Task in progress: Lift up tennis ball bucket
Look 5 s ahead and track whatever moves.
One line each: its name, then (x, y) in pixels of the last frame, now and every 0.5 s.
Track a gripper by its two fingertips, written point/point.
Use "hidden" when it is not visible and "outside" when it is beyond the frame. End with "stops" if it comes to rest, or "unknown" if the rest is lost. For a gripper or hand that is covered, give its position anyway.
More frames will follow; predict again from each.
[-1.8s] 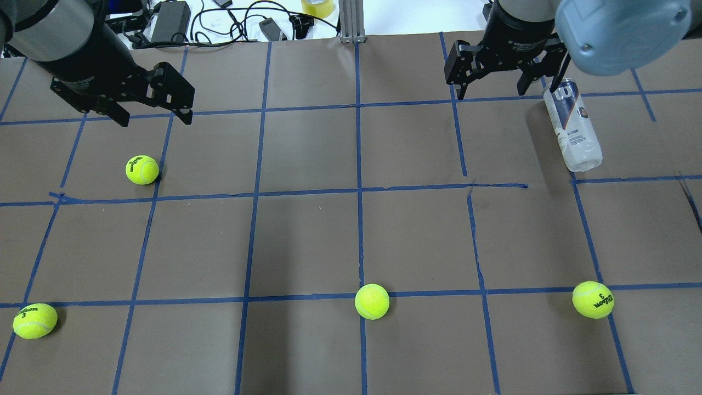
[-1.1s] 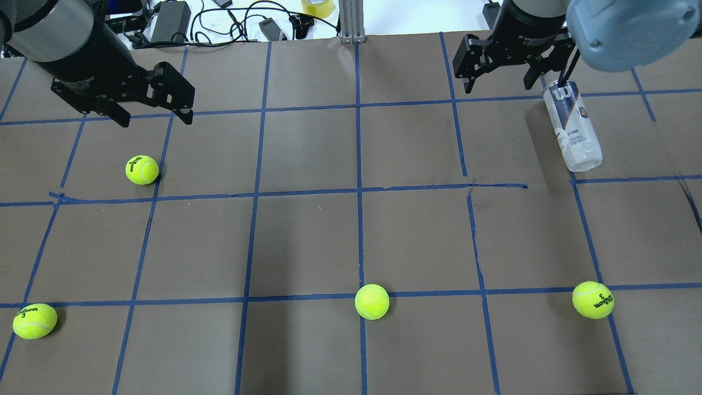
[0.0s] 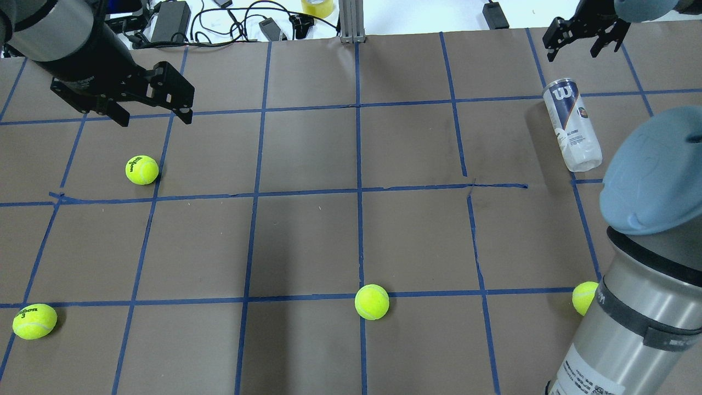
clear tennis ball can with white and navy label: (573, 125) (573, 125) (573, 125) (574, 124) (553, 123) (498, 120) (444, 117) (384, 131) (359, 146) (343, 159) (330, 168)
robot's right gripper: (552, 58)/(592, 54) (545, 85)/(581, 83) (544, 96)/(576, 95) (544, 103)/(572, 103) (542, 89)/(570, 87) (485, 87)/(513, 78) (396, 106)/(417, 86) (336, 132)/(349, 107) (300, 157)/(306, 129) (294, 180)/(294, 152) (295, 188)/(293, 161)

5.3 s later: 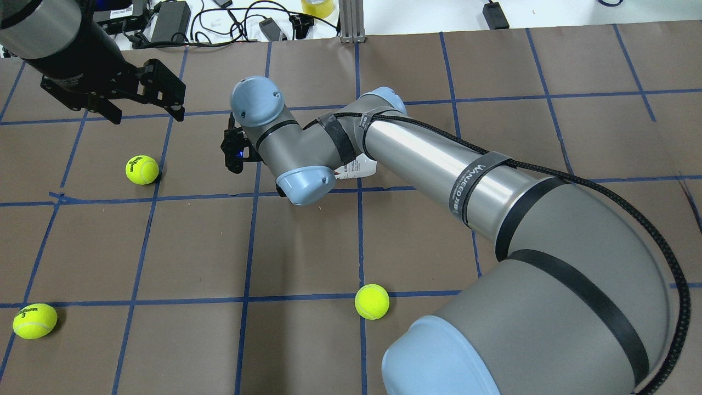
clear tennis ball can with white and navy label: (327, 167) (319, 168) (318, 168) (318, 168) (318, 168) (318, 168) (318, 168) (317, 165) (314, 156) (312, 147) (304, 138)
robot's left gripper: (124, 121)/(181, 118) (124, 122)/(181, 118) (134, 121)/(189, 116) (176, 151)/(223, 143) (222, 176)/(260, 167) (252, 167)/(281, 152) (271, 182)/(294, 161) (282, 176)/(296, 162) (293, 162)/(297, 157) (302, 141)/(304, 139) (293, 118)/(295, 117)
robot's right gripper: (290, 187)/(288, 159) (290, 184)/(288, 147) (330, 132)/(335, 96) (399, 89)/(415, 55) (454, 71)/(479, 42) (480, 62)/(513, 38) (489, 71)/(527, 50) (496, 92)/(542, 76) (510, 101)/(561, 85) (508, 120)/(560, 104) (506, 132)/(557, 116)

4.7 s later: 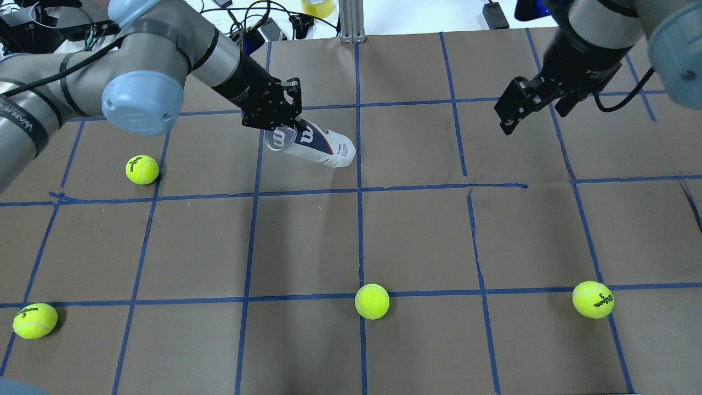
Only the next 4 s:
clear tennis ball can with white and navy label: (310, 143) (299, 134) (287, 125) (287, 117) (281, 121) (278, 117) stops
robot's left gripper: (302, 130)/(304, 129) (285, 113)/(288, 112) (291, 112)/(294, 112) (294, 105)/(297, 106) (292, 108)/(309, 109) (272, 92)/(317, 95) (248, 60)/(299, 63) (210, 62)/(266, 65) (175, 96)/(232, 94)

